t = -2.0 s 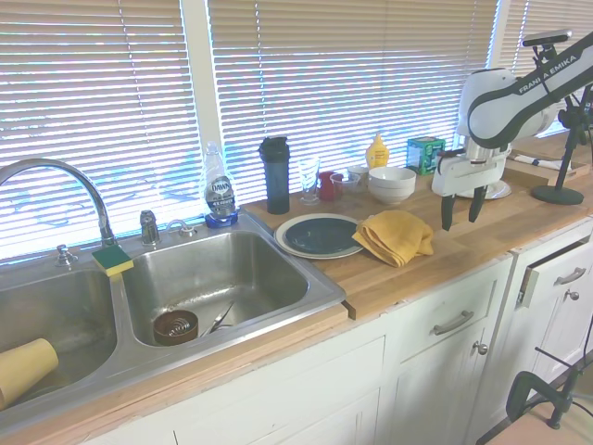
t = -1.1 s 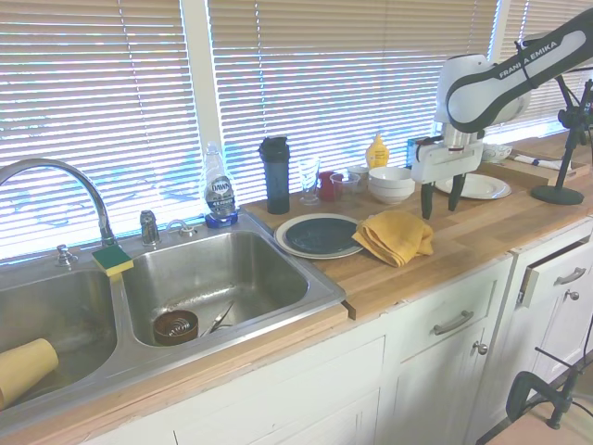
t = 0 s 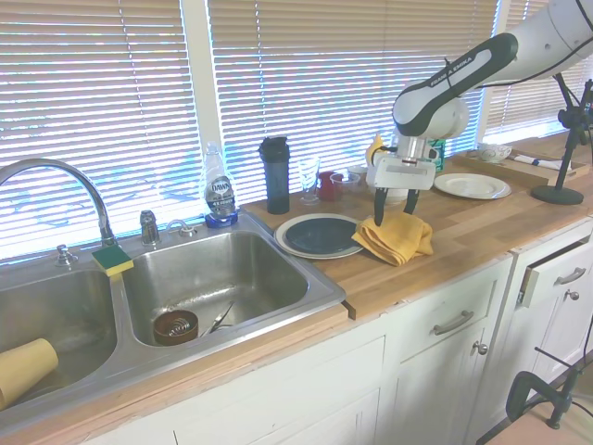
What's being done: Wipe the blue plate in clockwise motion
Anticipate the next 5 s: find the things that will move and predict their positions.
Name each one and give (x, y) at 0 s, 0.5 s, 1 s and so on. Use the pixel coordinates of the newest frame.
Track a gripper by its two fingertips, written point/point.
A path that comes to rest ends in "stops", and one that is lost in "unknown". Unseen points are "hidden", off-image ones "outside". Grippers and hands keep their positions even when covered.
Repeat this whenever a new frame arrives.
yellow cloth: (394, 236) (394, 236) (394, 236) (394, 236) (394, 231) (394, 216) (377, 198) (354, 198) (333, 197) (331, 211) (333, 225)
robot gripper: (378, 226)/(406, 221) (377, 228)/(405, 222) (384, 228)/(405, 222) (389, 227)/(400, 222) (391, 215)/(398, 211) (386, 191)/(394, 187) (366, 170)/(373, 166) (341, 166)/(349, 162) (319, 162)/(326, 159) (318, 184)/(325, 180) (326, 206)/(332, 201)

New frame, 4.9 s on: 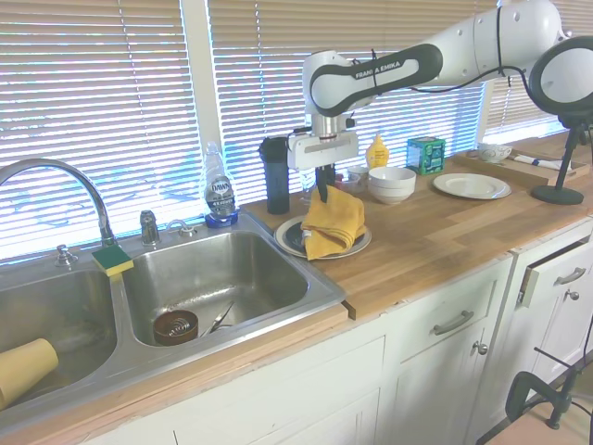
yellow cloth: (333, 222) (336, 236) (323, 244) (317, 232) (319, 231) (326, 236) (328, 243) (306, 239) (304, 227) (312, 224) (332, 219)
robot gripper: (324, 202)/(331, 197) (332, 222)/(338, 217) (315, 233)/(322, 228) (314, 219)/(322, 215) (322, 219)/(329, 215) (335, 226)/(343, 222) (339, 234)/(348, 230) (313, 233)/(321, 229) (312, 219)/(320, 216) (323, 214)/(330, 211) (334, 196)/(342, 193)

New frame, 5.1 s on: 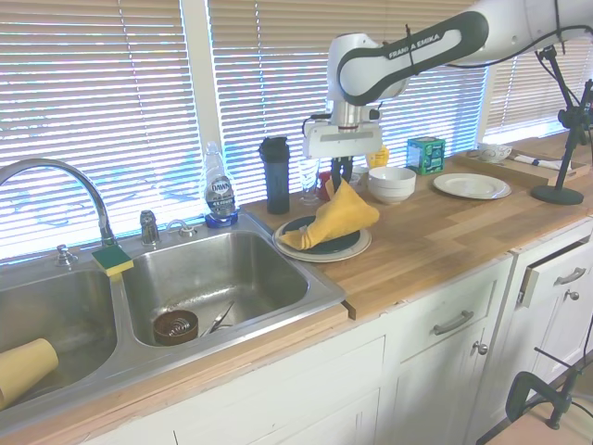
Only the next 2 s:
yellow cloth: (337, 218) (374, 195) (387, 202) (399, 210) (410, 216)
robot gripper: (336, 192)/(345, 189) (369, 159)/(377, 156) (386, 171)/(394, 169) (403, 184)/(412, 182) (417, 195)/(425, 192)

